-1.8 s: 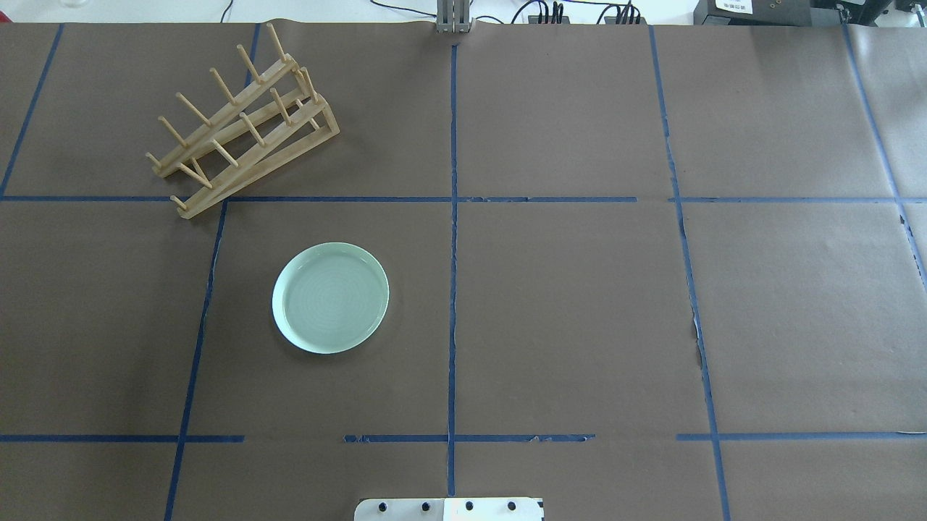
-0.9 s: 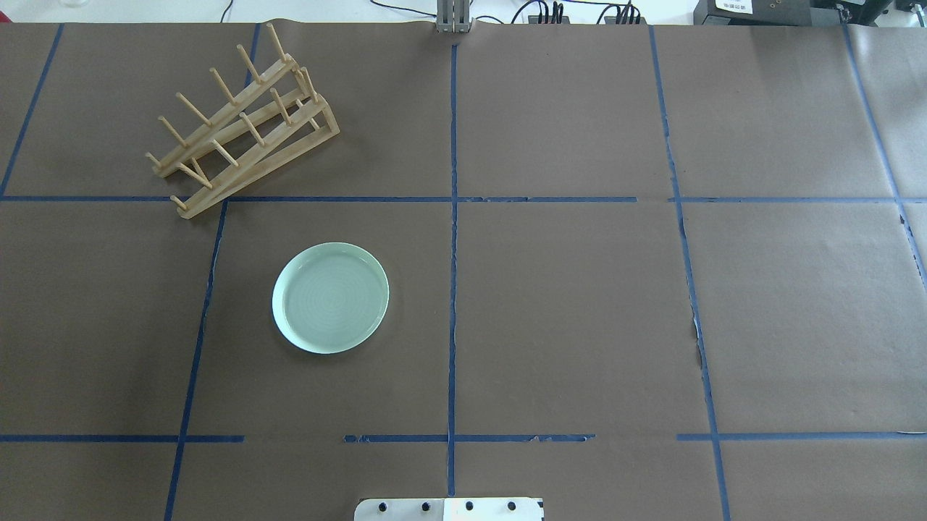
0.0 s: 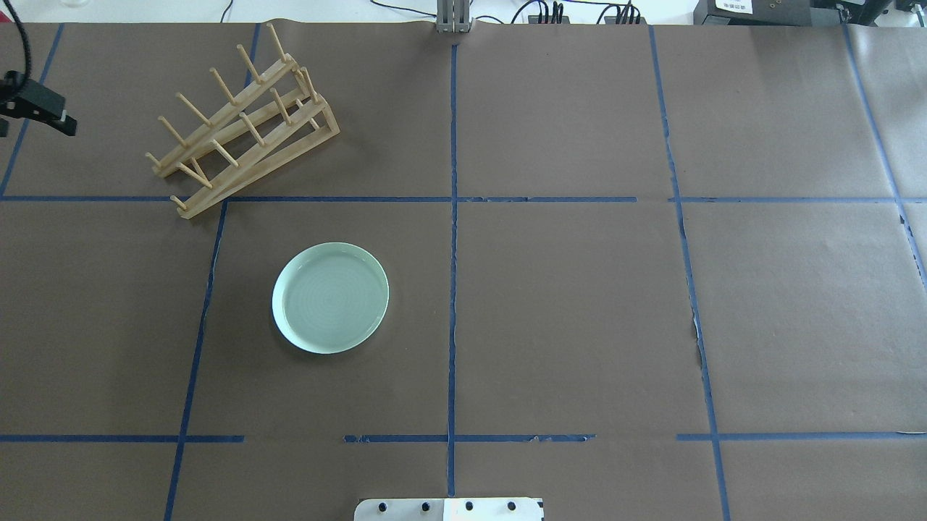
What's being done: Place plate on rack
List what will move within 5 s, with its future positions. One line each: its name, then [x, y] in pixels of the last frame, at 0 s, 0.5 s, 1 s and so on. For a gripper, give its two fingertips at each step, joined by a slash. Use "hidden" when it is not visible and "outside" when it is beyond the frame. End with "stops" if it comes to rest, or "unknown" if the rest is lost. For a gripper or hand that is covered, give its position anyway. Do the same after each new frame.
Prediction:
pale green plate: [330, 298] [330, 298] [330, 298] [330, 298] [330, 298] [330, 298] [330, 298] [326, 296] [322, 295] [303, 259] [266, 175]
robot's left gripper: [64, 140]/[127, 138] [205, 178]/[269, 174] [308, 251]/[370, 245] [347, 268]/[401, 262] [355, 274]/[408, 269] [360, 288]/[409, 283] [364, 298]/[405, 295] [377, 299]/[396, 298] [386, 296]/[388, 296] [360, 254]/[362, 254] [307, 111]/[309, 110]

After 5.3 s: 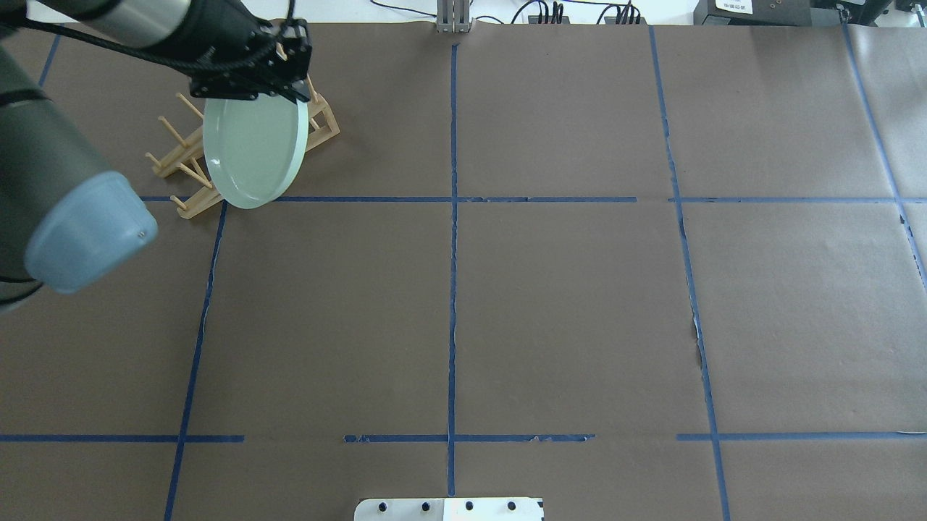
pale green plate: [255, 139] [235, 58] [234, 46] [235, 40] [238, 33] [247, 24] [250, 17] [252, 19] [256, 29] [262, 40] [268, 52]
robot's left gripper: [267, 47]/[269, 46] outside outside outside outside outside outside outside outside outside [249, 13]/[249, 11]

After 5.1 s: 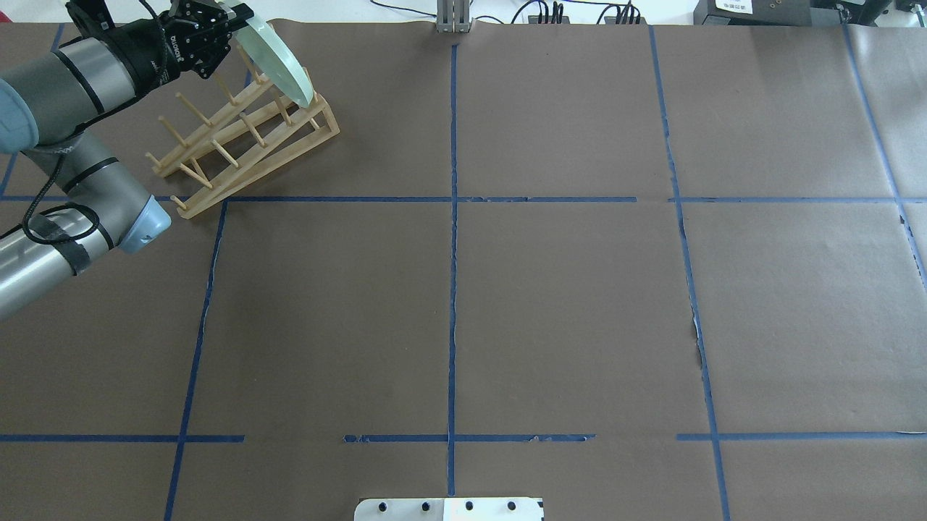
robot's left gripper: [249, 15]/[248, 10] [244, 34]/outside [238, 40]/outside [199, 38]/[214, 4] [99, 44]/[132, 32] [6, 60]/[64, 73] outside/[3, 127] outside outside outside outside

